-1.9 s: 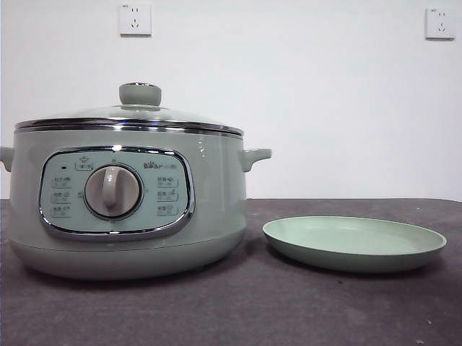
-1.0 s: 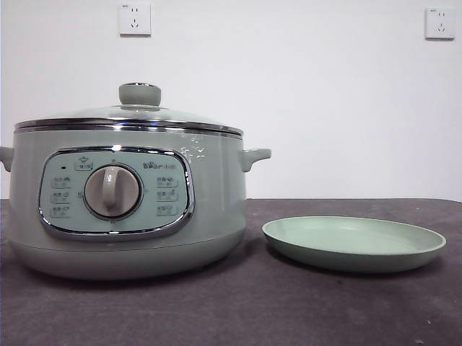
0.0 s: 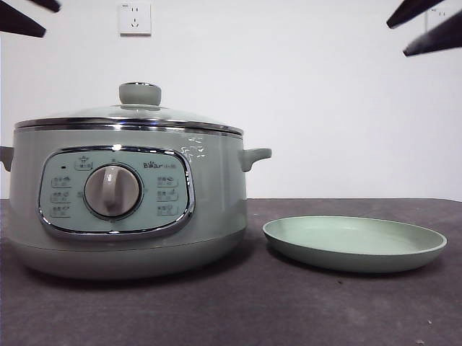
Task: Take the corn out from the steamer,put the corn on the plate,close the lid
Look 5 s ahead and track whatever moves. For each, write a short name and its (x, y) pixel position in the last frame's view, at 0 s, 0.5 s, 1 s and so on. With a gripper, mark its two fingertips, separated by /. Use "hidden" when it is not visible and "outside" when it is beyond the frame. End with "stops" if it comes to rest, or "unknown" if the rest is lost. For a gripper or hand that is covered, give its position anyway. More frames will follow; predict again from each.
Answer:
glass lid with knob: (130, 115) (130, 115) (130, 115) (130, 115) (125, 108) (85, 45) hidden hidden hidden hidden (54, 4)
yellow corn cob: hidden hidden hidden hidden hidden hidden hidden hidden hidden (313, 49) (348, 103)
left gripper: (44, 33)/(58, 9) (78, 50)/(119, 17) (111, 88)/(163, 68) (124, 103)/(166, 97) (120, 97)/(158, 94) (79, 23)/(118, 20) outside outside outside outside outside
right gripper: (389, 25)/(405, 53) (376, 14)/(407, 65) (372, 11)/(409, 70) (374, 17)/(412, 73) (369, 17)/(408, 71) (298, 8)/(339, 58) (175, 55)/(224, 87) (124, 155)/(182, 166) (131, 199)/(164, 200) (249, 92)/(278, 82) (321, 111)/(349, 99)

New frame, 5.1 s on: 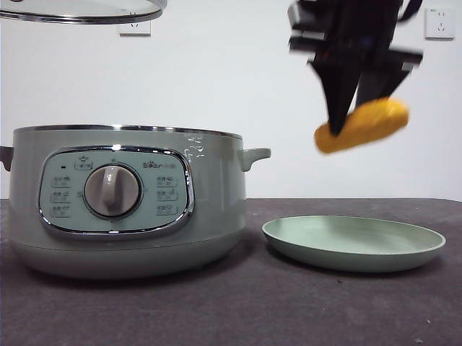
glass lid with knob: (54, 4) (56, 1) (58, 2) (71, 20) (103, 75) (123, 109) (129, 115) stops
yellow corn cob: (362, 125) (343, 213) (341, 235) stops
left gripper: outside outside outside outside (94, 51)/(135, 51) (118, 93)/(157, 91) (124, 104)/(163, 102) (123, 103)/(167, 98) (114, 81)/(160, 69) (88, 33)/(128, 20) (61, 34)/(85, 0)
right gripper: (335, 135)/(363, 123) (319, 215)/(344, 205) (313, 232)/(352, 225) (309, 188)/(361, 188) (327, 108)/(380, 113) (351, 83)/(406, 88) (359, 85)/(414, 89) (359, 85)/(414, 89) (362, 86)/(415, 91) (379, 81)/(437, 91) (403, 80)/(461, 93)

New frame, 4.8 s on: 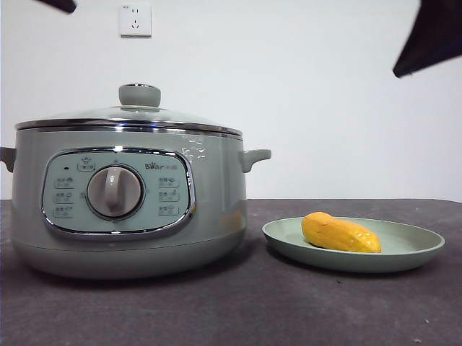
left gripper: (73, 9)/(108, 0) (46, 64)/(57, 0) outside outside outside outside outside outside outside outside outside
right gripper: (396, 75)/(461, 90) (411, 87)/(461, 97) (411, 88)/(461, 97) (411, 88)/(461, 97) (411, 88)/(461, 97) (413, 89)/(461, 98) outside outside outside outside outside

